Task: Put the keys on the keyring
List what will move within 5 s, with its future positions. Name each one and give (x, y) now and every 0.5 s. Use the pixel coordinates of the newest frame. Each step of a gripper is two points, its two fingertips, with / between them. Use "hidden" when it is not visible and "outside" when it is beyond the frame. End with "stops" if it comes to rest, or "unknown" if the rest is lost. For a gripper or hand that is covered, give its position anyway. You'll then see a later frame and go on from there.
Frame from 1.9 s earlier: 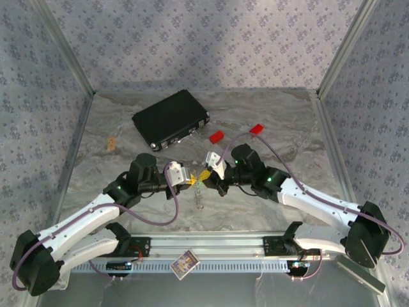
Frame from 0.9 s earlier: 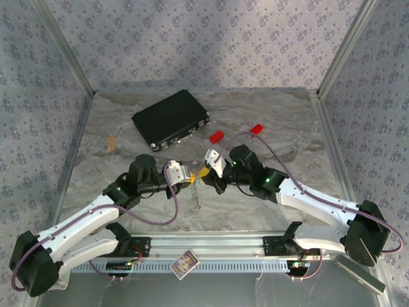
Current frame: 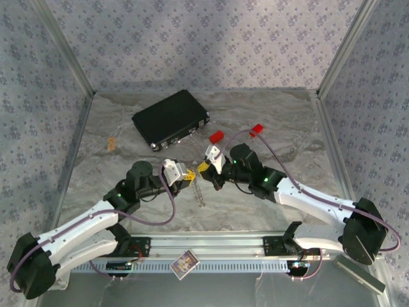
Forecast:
large metal keyring: (197, 187) (195, 186) (184, 185) (182, 184) (172, 176) (171, 175) (181, 179) (186, 182) (186, 181) (187, 180) (190, 181)
key with green tag: (200, 175) (206, 191) (205, 191) (204, 191) hidden hidden (213, 193) stops
robot's left gripper: (194, 175)/(194, 175) (192, 174)/(192, 174) (180, 172)/(180, 172) (175, 167)/(175, 167) (165, 158)/(165, 158) (165, 159)/(165, 159) (173, 162)/(173, 162) (180, 164)/(180, 164) stops
robot's right gripper: (198, 170)/(198, 170) (203, 169)/(203, 168) (213, 189)/(219, 184) (206, 200)/(212, 193) (203, 199)/(207, 192) (206, 195)/(207, 194) (216, 192)/(216, 192) (217, 198)/(217, 197) stops

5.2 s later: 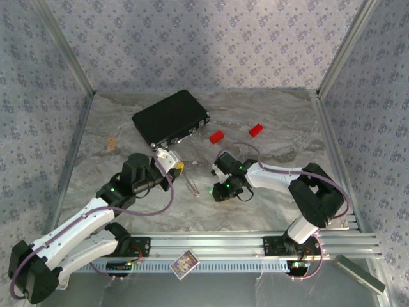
robot's right gripper: (217, 198)/(221, 197) (218, 198)/(226, 196) (214, 197)/(222, 197) (215, 198)/(219, 198) (216, 198)/(216, 198) (215, 198)/(218, 198) (214, 198)/(217, 198) (213, 197)/(216, 197) (212, 197)/(215, 197) (213, 196)/(213, 196) (211, 184)/(211, 184)

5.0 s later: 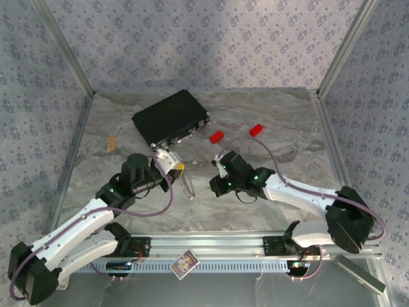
large metal keyring: (187, 183) (190, 185) (197, 191) (196, 193) (196, 193) (196, 192) (196, 192) (198, 190) (200, 189) (202, 192) (203, 193)
key with green tag: hidden (208, 178) (205, 179) (202, 181) (199, 183) (199, 183) (199, 183) (200, 181) (202, 181) (203, 183) (203, 184)
robot's left gripper: (183, 166)/(183, 166) (187, 170)/(187, 170) (194, 179)/(194, 179) (195, 180)/(195, 180) (196, 181)/(196, 181) (196, 181)/(196, 181) (195, 179)/(195, 179) (196, 176)/(196, 176) (200, 178)/(200, 178) stops
robot's right gripper: (211, 185)/(212, 185) (210, 174)/(210, 174) (207, 175)/(207, 175) (202, 179)/(202, 179) (200, 179)/(200, 179) (200, 180)/(200, 180) (201, 177)/(201, 176) (199, 177)/(202, 173) (208, 179)/(211, 170) (203, 181)/(204, 175) (203, 184)/(204, 178)

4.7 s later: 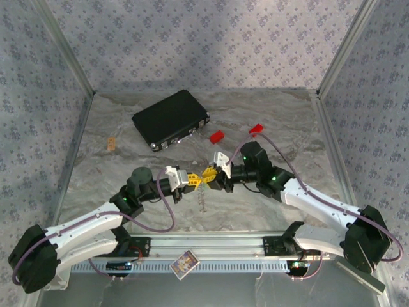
robot's left gripper: (201, 180)/(201, 180) (201, 181)/(201, 181) (199, 176)/(201, 182) (197, 177)/(199, 185) (200, 183)/(201, 188) (200, 186)/(200, 186) (200, 185)/(201, 185) (201, 185)/(201, 185) (201, 185)/(201, 185) (205, 186)/(205, 186) (206, 186)/(206, 186)
robot's right gripper: (202, 181)/(203, 177) (203, 185)/(203, 179) (203, 183)/(203, 183) (205, 181)/(205, 181) (203, 185)/(203, 185) (206, 186)/(207, 176) (207, 187)/(208, 179) (206, 186)/(207, 182) (207, 186)/(208, 186) (209, 190)/(210, 183) (210, 189)/(212, 181)

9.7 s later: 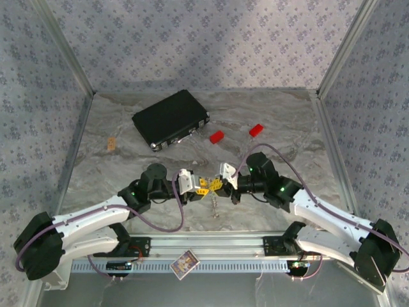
large metal keyring: (213, 198) (211, 199) (209, 199) (209, 198) (209, 198) (207, 198) (206, 198) (205, 199) (208, 198) (213, 198) (204, 197)

